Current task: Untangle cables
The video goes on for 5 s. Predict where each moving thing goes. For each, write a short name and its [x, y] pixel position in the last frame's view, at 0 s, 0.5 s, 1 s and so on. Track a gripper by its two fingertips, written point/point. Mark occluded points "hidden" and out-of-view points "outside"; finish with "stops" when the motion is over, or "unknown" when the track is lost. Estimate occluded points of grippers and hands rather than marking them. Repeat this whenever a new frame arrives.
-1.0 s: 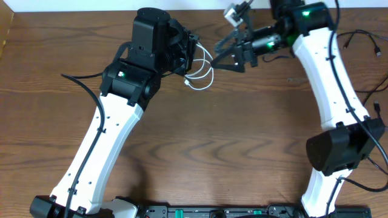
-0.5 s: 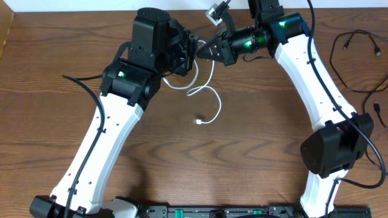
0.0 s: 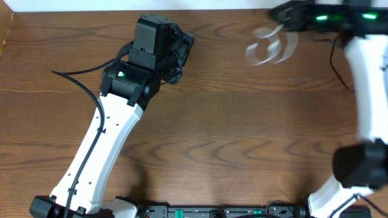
white cable: [272, 47] [307, 69] [342, 91] [377, 114] stops
robot's left gripper: [180, 62]/[190, 36] [171, 68]/[193, 54] [168, 72]/[192, 61] [168, 72]/[192, 61] [167, 65]/[195, 63] [161, 62]/[194, 65] stops
robot's right gripper: [272, 13]/[272, 13] outside outside outside [385, 36]/outside [316, 54]/[352, 58] [324, 92]/[367, 98] [335, 95]/[384, 96] [296, 98]/[338, 88] [282, 120]/[318, 112] [280, 125]/[313, 119]

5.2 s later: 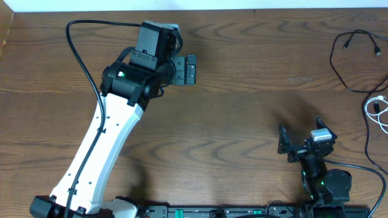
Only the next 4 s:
robot's left gripper: [161, 62]/[194, 65] [161, 62]/[194, 65] [160, 63]/[193, 66] [133, 60]/[168, 60] [106, 99]/[139, 97] [110, 121]/[141, 118] [109, 125]/[141, 122] stops

